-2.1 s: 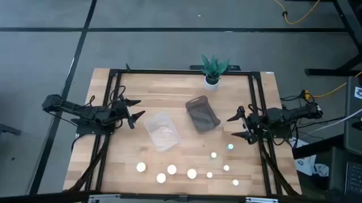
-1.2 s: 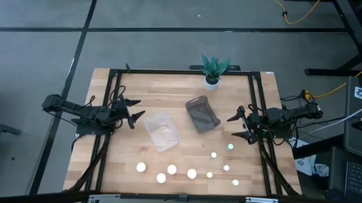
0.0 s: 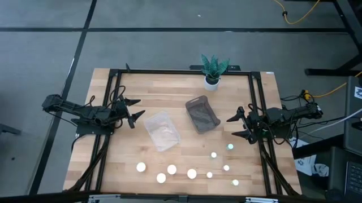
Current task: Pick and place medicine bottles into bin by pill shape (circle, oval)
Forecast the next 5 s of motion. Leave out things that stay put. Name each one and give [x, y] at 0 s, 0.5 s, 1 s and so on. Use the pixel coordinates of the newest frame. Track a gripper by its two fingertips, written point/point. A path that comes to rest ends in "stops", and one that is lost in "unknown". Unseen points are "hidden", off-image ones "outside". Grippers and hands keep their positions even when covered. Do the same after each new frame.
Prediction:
robot's right gripper: [232, 133]/[227, 121] [236, 129]/[230, 118] [235, 127]/[231, 114] [228, 133]/[228, 120] [225, 135]/[225, 123] [230, 146]/[228, 134] [239, 157]/[239, 144] [231, 157]/[234, 145] [227, 152]/[231, 142] [228, 149]/[230, 145] [217, 128]/[220, 125]

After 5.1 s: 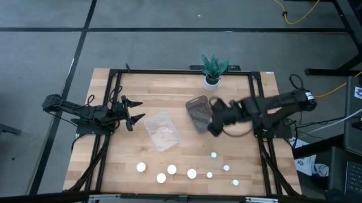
robot's right gripper: [213, 119]/[216, 116] [200, 108]/[203, 106] [193, 111]/[195, 108] [193, 111]/[196, 109] [193, 112]/[196, 108] [192, 111]/[195, 107] [198, 106]/[201, 102] [214, 134]/[217, 128] [220, 159]/[224, 154] [220, 160]/[227, 153] [213, 158]/[219, 151]

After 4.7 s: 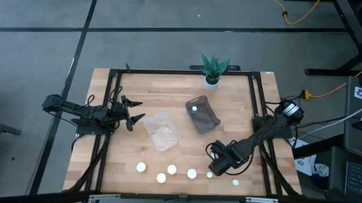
small white-capped medicine bottle: [213, 156] hidden hidden hidden hidden hidden hidden hidden hidden [203, 111] [203, 111]
robot's right gripper: [217, 162]/[223, 155] [211, 157]/[217, 150] [213, 155]/[216, 152] [213, 143]/[217, 140] [204, 110]/[207, 106] [203, 113]/[205, 110] [201, 114]/[204, 110] [200, 113]/[204, 108] [216, 124]/[219, 117] [216, 165]/[217, 156] [215, 175]/[214, 167]

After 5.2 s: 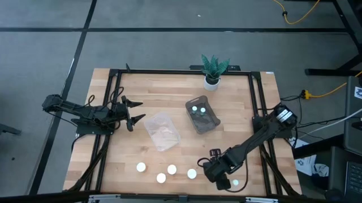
robot's right gripper: [215, 177]/[214, 169] [210, 179]/[208, 171] [209, 180]/[207, 173] [207, 163]/[207, 158] [208, 121]/[210, 117] [198, 121]/[199, 117] [195, 121]/[196, 117] [194, 121]/[196, 115] [215, 129]/[216, 122] [227, 151]/[229, 144] [216, 133]/[220, 129]

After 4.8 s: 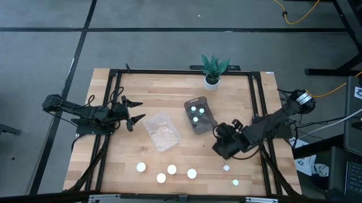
robot's right gripper: [217, 137]/[221, 132] [213, 123]/[218, 119] [211, 119]/[215, 115] [212, 120]/[216, 116] [214, 121]/[218, 117] [212, 117]/[215, 113] [217, 131]/[220, 125] [230, 162]/[231, 155] [233, 177]/[236, 171] [231, 177]/[233, 171] [227, 173]/[229, 168]

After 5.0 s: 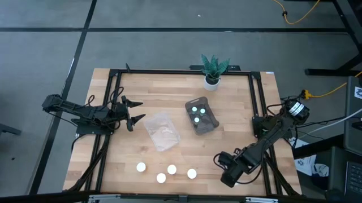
robot's right gripper: [227, 173]/[229, 168] [225, 175]/[228, 169] [221, 173]/[226, 165] [222, 172]/[226, 166] [222, 168]/[224, 164] [213, 131]/[216, 127] [205, 122]/[208, 119] [206, 120]/[209, 117] [205, 122]/[209, 117] [206, 119]/[210, 114] [230, 142]/[234, 136]

